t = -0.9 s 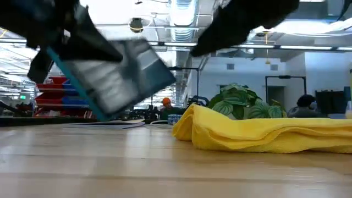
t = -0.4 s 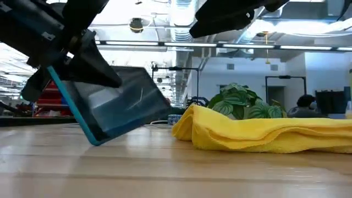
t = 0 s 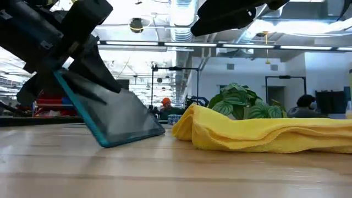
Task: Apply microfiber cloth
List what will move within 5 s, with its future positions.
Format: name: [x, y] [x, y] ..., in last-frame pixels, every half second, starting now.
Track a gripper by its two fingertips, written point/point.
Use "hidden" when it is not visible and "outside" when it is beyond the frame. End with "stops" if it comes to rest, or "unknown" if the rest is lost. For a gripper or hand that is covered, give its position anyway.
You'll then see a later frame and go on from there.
teal tablet: [112, 111] [107, 137] stops
left gripper: [120, 91]/[112, 100] [101, 85]/[86, 98] [113, 8]/[107, 24] [154, 1]/[154, 7] [131, 0]/[133, 3] [103, 25]/[106, 32] [96, 37]/[100, 44] [91, 50]/[95, 56] [90, 47]/[94, 53] [93, 39]/[96, 46] [94, 41]/[97, 47]
right gripper: [198, 14]/[191, 31] outside outside [252, 29]/[250, 42] [258, 47]/[256, 59] [261, 63]/[258, 75] [264, 66]/[259, 78] [276, 62]/[267, 75] [291, 45]/[277, 60] [299, 32]/[281, 48] [298, 34]/[281, 50]

